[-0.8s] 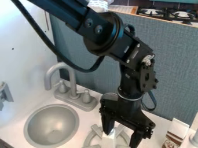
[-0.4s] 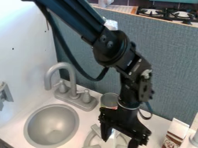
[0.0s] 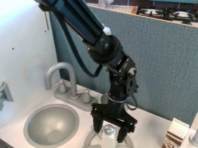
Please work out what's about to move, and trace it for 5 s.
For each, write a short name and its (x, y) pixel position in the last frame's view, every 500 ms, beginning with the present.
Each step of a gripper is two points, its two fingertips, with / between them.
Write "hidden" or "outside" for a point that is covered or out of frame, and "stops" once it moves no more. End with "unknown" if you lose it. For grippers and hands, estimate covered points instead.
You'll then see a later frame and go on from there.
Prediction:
white salt shaker with silver cap: (109, 138) (109, 138) (109, 138) (110, 141) (122, 145) hidden hidden hidden hidden hidden hidden
black robot gripper: (97, 133)/(119, 142) (99, 134)/(118, 142) (101, 135)/(116, 142) (103, 138)/(117, 144) (115, 143)/(131, 147) outside outside outside outside outside outside

